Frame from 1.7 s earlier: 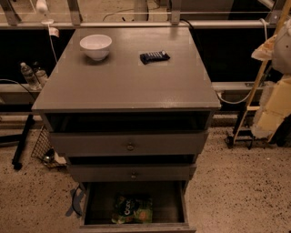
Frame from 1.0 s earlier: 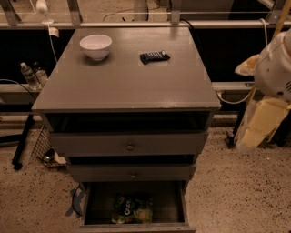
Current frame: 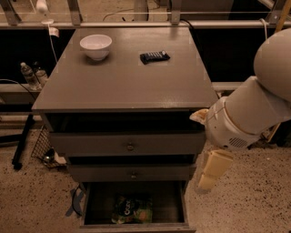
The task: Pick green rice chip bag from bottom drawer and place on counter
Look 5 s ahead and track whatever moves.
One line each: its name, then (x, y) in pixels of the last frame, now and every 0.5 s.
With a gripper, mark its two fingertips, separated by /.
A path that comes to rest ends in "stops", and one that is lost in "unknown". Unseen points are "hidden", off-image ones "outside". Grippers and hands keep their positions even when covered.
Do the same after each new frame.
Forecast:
robot gripper: (191, 117)/(201, 190) (175, 135)/(179, 203) (158, 158)/(155, 218) (155, 161)/(147, 219) (154, 167)/(143, 220) (154, 175)/(142, 222) (156, 186)/(141, 226) (156, 190)/(140, 227) (153, 191)/(137, 226) (151, 190)/(134, 225) (151, 188)/(135, 222)

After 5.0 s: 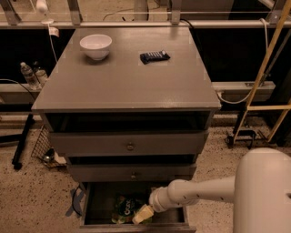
green rice chip bag: (132, 209) (132, 209) (132, 209) (132, 209) (132, 209) (132, 209) (132, 209) (133, 209) (135, 207) (138, 204) (142, 202)
robot gripper: (151, 188)/(135, 222) (152, 190)/(135, 221) (149, 190)/(131, 218) (146, 189)/(128, 216) (144, 190)/(127, 216) (143, 191)/(126, 217) (141, 193)/(127, 215) (139, 197)/(128, 214) (137, 200)/(131, 210) (138, 201)/(134, 206) (141, 198)/(138, 203)

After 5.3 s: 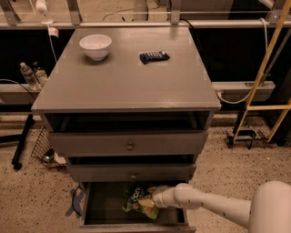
green rice chip bag: (141, 200) (146, 204) (151, 206) (149, 205) (146, 203) (142, 199) (139, 193) (138, 190) (138, 183) (140, 173) (142, 163)
robot gripper: (142, 197)/(139, 202) (148, 200)/(145, 205) (152, 201)/(149, 208) (151, 200)/(147, 207) (148, 196)/(145, 204) (146, 191)/(143, 201) (143, 184)/(140, 195) (143, 181)/(140, 192) (142, 172)/(140, 185) (144, 162)/(142, 176) (146, 152)/(145, 166)

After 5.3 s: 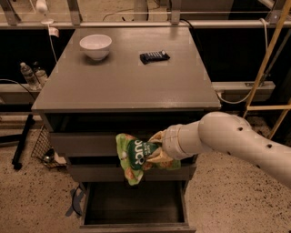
green rice chip bag: (143, 157) (142, 146) (141, 135) (141, 123) (137, 106) (138, 92) (139, 79) (140, 71) (140, 68) (144, 69) (148, 70)
robot gripper: (148, 145)/(146, 160) (147, 134)/(146, 150) (146, 122)/(146, 138) (144, 108)/(145, 125) (141, 91)/(144, 110) (141, 76)/(144, 95) (142, 64)/(144, 82) (143, 57)/(144, 74) (145, 54)/(145, 71) (145, 46)/(144, 76) (144, 38)/(143, 80)

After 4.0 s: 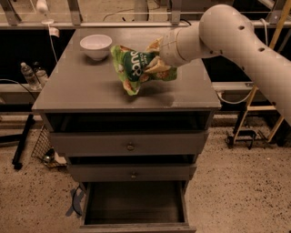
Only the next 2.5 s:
green rice chip bag: (140, 68) (144, 69) (148, 70) stops
robot gripper: (145, 54)/(145, 71) (145, 46)/(144, 76) (144, 38)/(143, 80) (148, 32)/(147, 84) (160, 30)/(158, 84) (172, 28)/(170, 85)

